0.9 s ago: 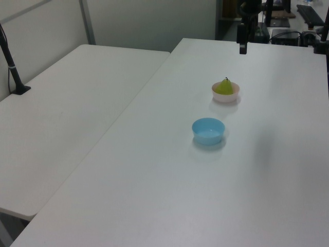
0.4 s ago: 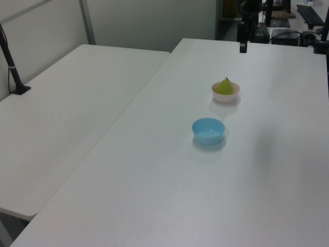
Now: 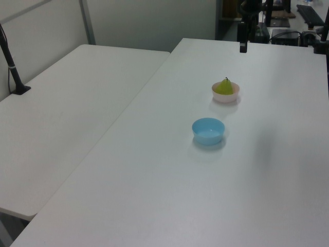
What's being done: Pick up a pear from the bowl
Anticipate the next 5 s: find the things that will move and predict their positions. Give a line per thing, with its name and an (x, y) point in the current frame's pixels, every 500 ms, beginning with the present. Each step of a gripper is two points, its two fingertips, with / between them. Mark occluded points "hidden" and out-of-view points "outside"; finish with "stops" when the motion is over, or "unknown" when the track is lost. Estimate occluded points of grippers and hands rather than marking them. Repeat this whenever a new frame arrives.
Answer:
green pear: (224, 89) (224, 89) (224, 89) (224, 89) (224, 89) (224, 89) (224, 89) (224, 89) (224, 89) (225, 89) (225, 81)
gripper: (251, 41)/(243, 52) (254, 31)/(248, 41) (252, 28)/(245, 38) (246, 37)/(241, 46) (239, 47)/(234, 57) (231, 60)/(227, 70) (225, 73)/(222, 82) (225, 82)/(223, 91) (226, 85)/(224, 93) (225, 86)/(223, 93) (227, 78)/(225, 85)

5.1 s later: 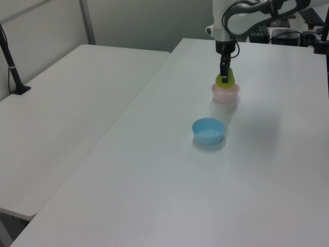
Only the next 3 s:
green pear: (226, 79) (229, 63) (234, 63) (233, 68) (233, 71) stops
gripper: (227, 75)/(225, 82) (232, 59)/(229, 66) (238, 58)/(235, 65) (238, 66)/(234, 72) (237, 59)/(231, 69) (234, 50)/(228, 59) (231, 45)/(225, 56)

